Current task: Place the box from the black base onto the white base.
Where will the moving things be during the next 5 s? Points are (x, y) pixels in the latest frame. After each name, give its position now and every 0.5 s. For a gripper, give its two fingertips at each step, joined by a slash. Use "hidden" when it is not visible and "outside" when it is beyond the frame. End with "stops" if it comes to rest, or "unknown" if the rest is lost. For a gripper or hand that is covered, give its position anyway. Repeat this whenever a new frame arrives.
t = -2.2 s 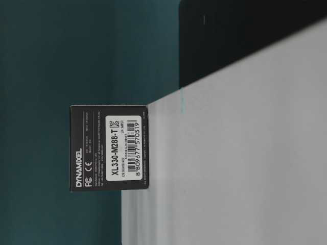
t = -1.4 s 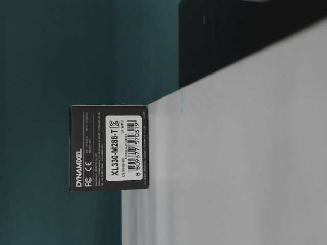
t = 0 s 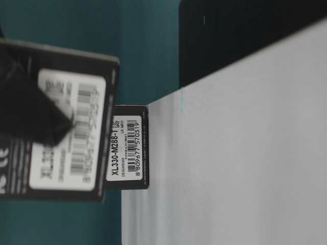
black Dynamixel box: (44, 124) (77, 156) (100, 167) (112, 167) (113, 164) (113, 158) (112, 150) stops
black robot gripper: (75, 124)/(72, 117) (111, 154)/(104, 143) (135, 165)/(124, 153) (156, 163)/(140, 152) (163, 151)/(143, 139) (130, 116)/(113, 104) (76, 47)/(68, 39) outside outside outside outside

